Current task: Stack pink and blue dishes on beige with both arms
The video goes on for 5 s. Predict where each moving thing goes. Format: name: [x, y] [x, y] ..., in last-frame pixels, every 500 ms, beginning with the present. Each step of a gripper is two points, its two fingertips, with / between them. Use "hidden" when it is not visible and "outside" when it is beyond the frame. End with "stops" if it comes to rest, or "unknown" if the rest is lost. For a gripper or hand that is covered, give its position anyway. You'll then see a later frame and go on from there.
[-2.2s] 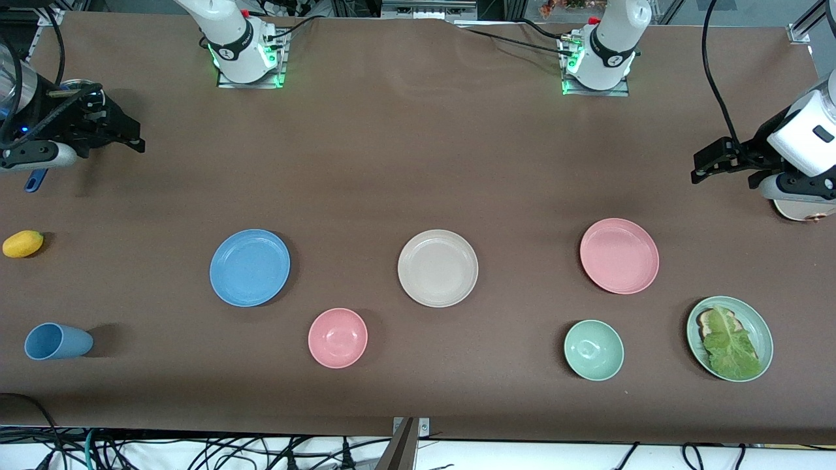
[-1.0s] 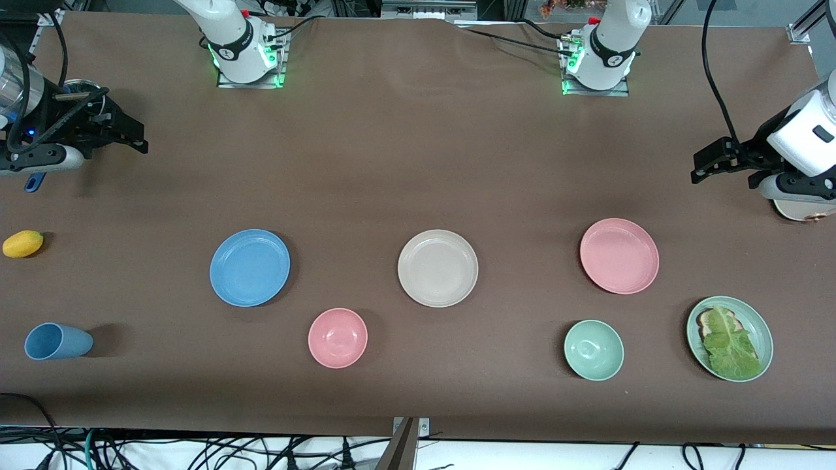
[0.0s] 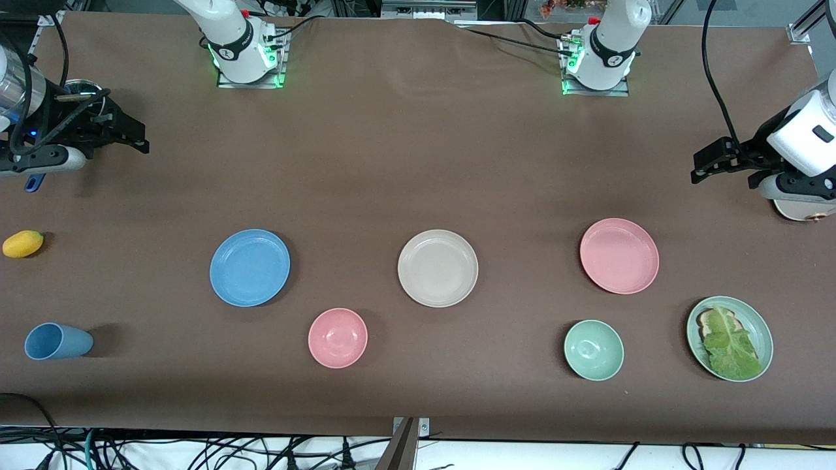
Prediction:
pink plate: [619, 256] [619, 256] [619, 256] [619, 256] [619, 256] [619, 256] [619, 256] [619, 256] [615, 254] [606, 251] [521, 250]
robot's left gripper: [694, 178]/[747, 183] [694, 178]/[747, 183] [694, 178]/[747, 183] [722, 194]/[774, 194] [697, 227]/[743, 225] [645, 255]/[681, 253] [649, 250]/[682, 255] [641, 251]/[664, 255] [648, 254]/[652, 254] [646, 247]/[648, 247] [557, 236]/[559, 236]
robot's right gripper: [93, 154]/[144, 149] [94, 155]/[145, 149] [95, 155]/[145, 149] [96, 155]/[147, 150] [116, 193]/[163, 189] [144, 240]/[185, 238] [170, 265]/[206, 264] [186, 268]/[219, 267] [192, 265]/[221, 264] [198, 263]/[221, 263] [202, 263]/[219, 263]

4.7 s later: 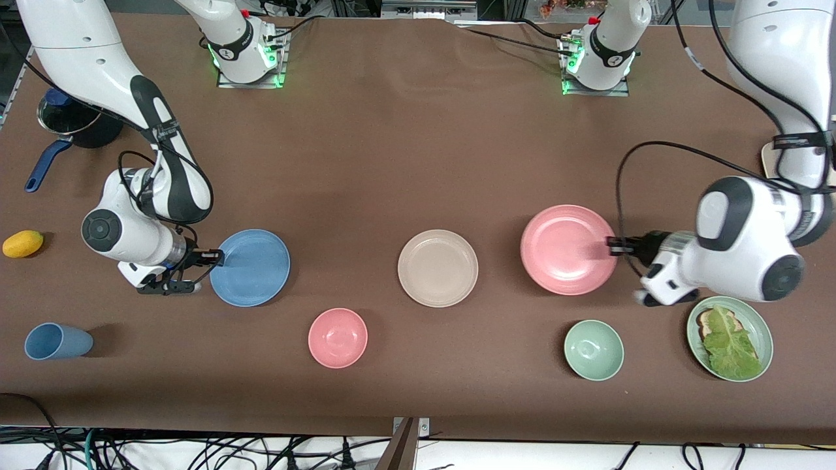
pink plate: [568, 249] [475, 251] [437, 258] [438, 266] stops
blue plate: [249, 268] [249, 268] [248, 268] [248, 263] [255, 266] [297, 263] [353, 259] [425, 254] [437, 258] stops
robot's left gripper: [610, 240]/[611, 240] [510, 238]/[512, 238] [467, 244]/[471, 243] [481, 259]/[504, 253] [547, 268]/[580, 257] [620, 259]/[657, 253] [661, 245]/[705, 238] [678, 205]/[725, 197] [679, 180]/[730, 180] [685, 178]/[736, 179] [692, 180]/[743, 179]
robot's right gripper: [200, 263]/[220, 263] [204, 263]/[218, 263] [207, 263]/[215, 263] [210, 263]/[212, 263] [201, 266]/[203, 266] [227, 264]/[229, 264] [321, 245]/[323, 245] [396, 231]/[398, 232] [404, 236]/[405, 237] [402, 238]/[409, 243] [354, 242]/[386, 257]

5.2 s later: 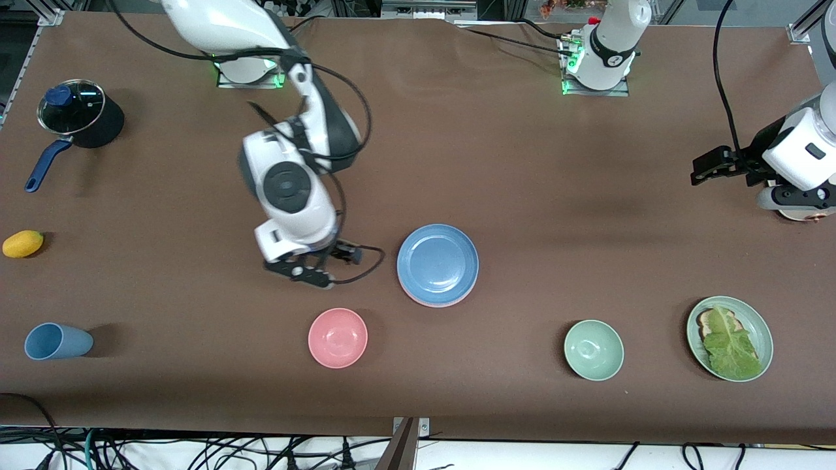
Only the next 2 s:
robot's right gripper: [308, 248]/[346, 260] [199, 239]/[244, 244] [130, 198]/[176, 199] [84, 176]/[134, 173] [82, 178]/[133, 175]

